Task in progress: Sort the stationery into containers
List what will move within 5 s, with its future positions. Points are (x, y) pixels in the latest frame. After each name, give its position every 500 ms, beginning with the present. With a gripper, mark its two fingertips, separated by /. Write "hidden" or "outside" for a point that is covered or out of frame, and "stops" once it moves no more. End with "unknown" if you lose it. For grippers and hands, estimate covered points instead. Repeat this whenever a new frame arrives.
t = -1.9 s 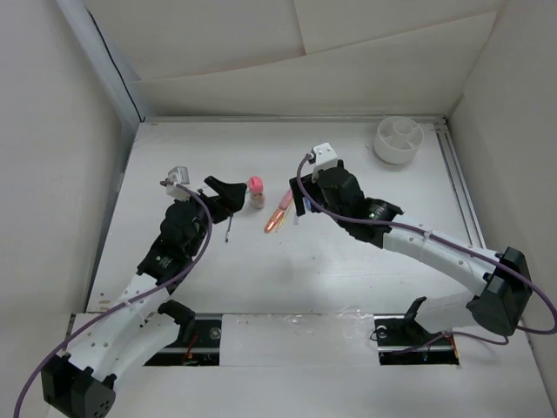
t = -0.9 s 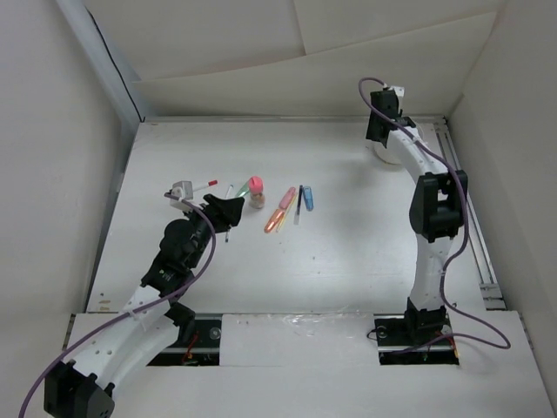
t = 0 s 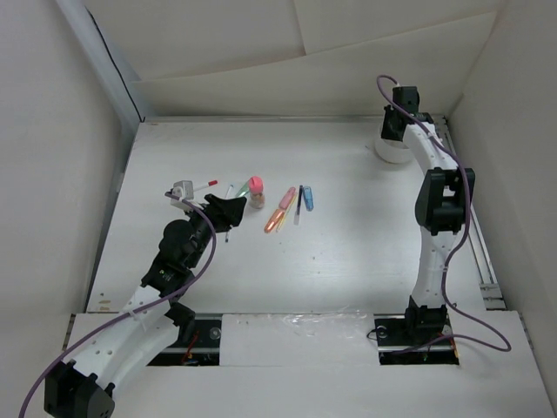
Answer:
white round organizer: (397, 140) (393, 140) (391, 142) (396, 151) (392, 160) stops
pink-capped small bottle: (256, 192) (256, 192) (256, 192) (256, 192) (256, 192) (256, 192) (256, 192) (256, 192) (256, 192) (325, 131) (384, 126)
robot's left gripper: (229, 200)/(244, 197) (230, 200)/(244, 197) (230, 200)/(244, 197) (230, 200)/(245, 197) (230, 202)/(245, 199) (229, 202)/(244, 198) (212, 203)/(229, 195) (206, 206)/(222, 197) (208, 207)/(224, 198) (210, 207)/(226, 198) (215, 206)/(231, 198)
robot's right gripper: (387, 137)/(390, 137) (380, 141)/(391, 143) (377, 133)/(390, 134) (378, 147)/(382, 148) (372, 153)/(372, 153) (349, 151)/(372, 150) (265, 188)/(284, 177) (248, 195)/(267, 183) (248, 187)/(259, 181) (286, 137)/(300, 133) (398, 106)/(412, 110)

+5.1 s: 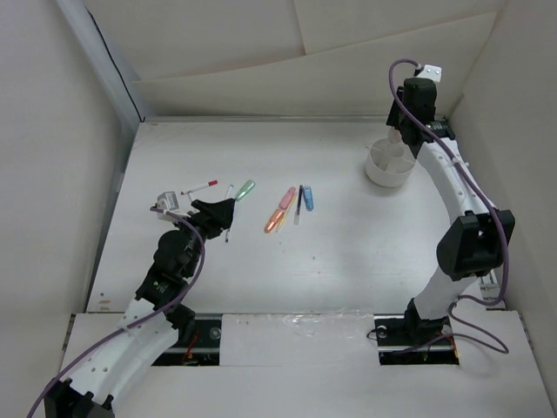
pink-capped small bottle: (395, 130) (396, 146) (394, 154) stops
black pen: (298, 205) (298, 205) (298, 205) (298, 205) (298, 205) (300, 203) (300, 201) (300, 201) (303, 196) (309, 187) (383, 135)
robot's right gripper: (397, 114)/(411, 118) (398, 131)/(412, 134) (392, 131)/(413, 137) (350, 139)/(350, 139) (299, 193)/(299, 193) (299, 195)/(303, 195) (297, 188)/(303, 187) (297, 184)/(302, 184) (300, 183)/(301, 182) (306, 166)/(307, 166) (401, 101)/(402, 102)

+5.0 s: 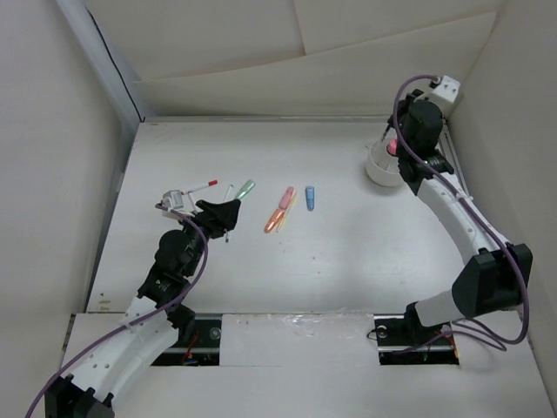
black pen: (386, 133) hidden hidden hidden hidden hidden (397, 144) stops
blue pen: (230, 220) (230, 220) (230, 220) (230, 220) (230, 220) (230, 220) (230, 220) (230, 220) (231, 220) (239, 219) (256, 226)
robot's left gripper: (222, 206)/(238, 200) (227, 207)/(242, 201) (230, 206)/(245, 201) (233, 207)/(248, 202) (233, 206)/(248, 201) (231, 205)/(245, 201) (221, 211)/(235, 203) (199, 205)/(210, 196) stops
robot's right gripper: (401, 101)/(403, 102) (450, 107)/(451, 107) (445, 117)/(446, 118) (438, 121)/(439, 121) (419, 120)/(424, 123) (416, 108)/(426, 113) (297, 145)/(297, 145) (236, 194)/(244, 192) (230, 210)/(239, 207) (233, 206)/(237, 205) (249, 212)/(249, 212)

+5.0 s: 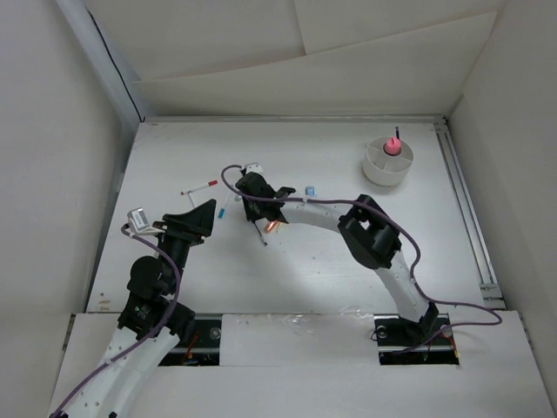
blue pen: (257, 226) (260, 231) (261, 230) (270, 215) (310, 182) (382, 153) (418, 140) (407, 144) hidden hidden hidden
robot's left gripper: (203, 204)/(213, 199) (204, 205)/(214, 199) (204, 205)/(214, 199) (204, 206)/(215, 199) (212, 208)/(224, 201) (220, 207)/(233, 200) stops
robot's right gripper: (250, 213)/(250, 213) (253, 218)/(261, 215) (252, 212)/(259, 210) (257, 207)/(257, 207) (340, 116)/(340, 116) (455, 95)/(455, 95) (439, 115)/(439, 115) (424, 109)/(424, 109) (420, 123)/(421, 124) (410, 102)/(425, 107) (337, 124)/(337, 124)

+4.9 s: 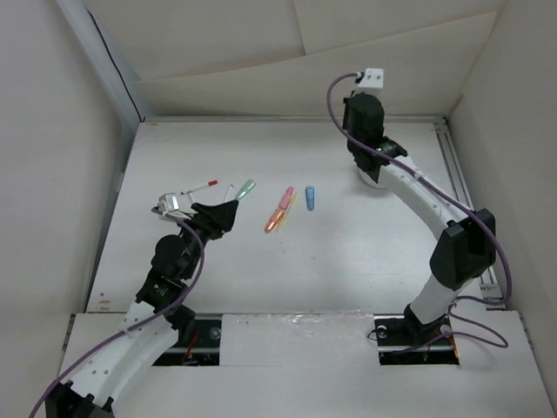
black pen: hidden hidden (386, 143) (396, 146) (399, 149) (399, 149) (399, 149) (399, 149) (399, 149) (399, 149) hidden
blue pen: hidden hidden (387, 142) (398, 145) (401, 149) stops
thin yellow pen: (285, 214) (285, 214) (285, 214) (285, 214) (291, 213) (292, 213) (299, 212) (306, 191) (401, 137) (411, 143) hidden
robot's left gripper: (223, 206)/(236, 200) (223, 207)/(236, 201) (223, 207)/(236, 201) (223, 207)/(236, 201) (223, 206)/(235, 201) (223, 206)/(235, 201) (222, 206)/(234, 200) (223, 206)/(235, 201) (228, 206)/(240, 201) (234, 207)/(246, 202) (235, 206)/(248, 201)
robot's right gripper: (357, 107)/(357, 107) (304, 179)/(304, 179) (292, 206)/(300, 205) (290, 199)/(296, 199) (291, 198)/(297, 197) (288, 194)/(293, 194) (295, 193)/(295, 193) (303, 168)/(303, 168) (419, 104)/(419, 104) (435, 108)/(435, 108) (435, 109)/(435, 109)

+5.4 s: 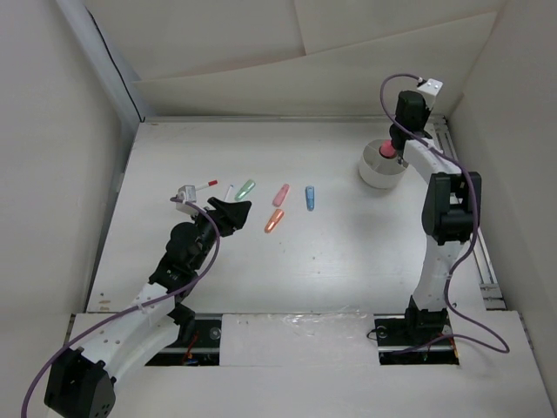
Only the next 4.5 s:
robot's right gripper: (421, 118)/(421, 118) (419, 130)/(420, 130) (411, 131)/(420, 134) (407, 126)/(411, 127) (319, 174)/(320, 174) (288, 199)/(299, 195) (306, 184)/(323, 181) (302, 190)/(315, 188) (304, 190)/(313, 188) (310, 185)/(316, 185)

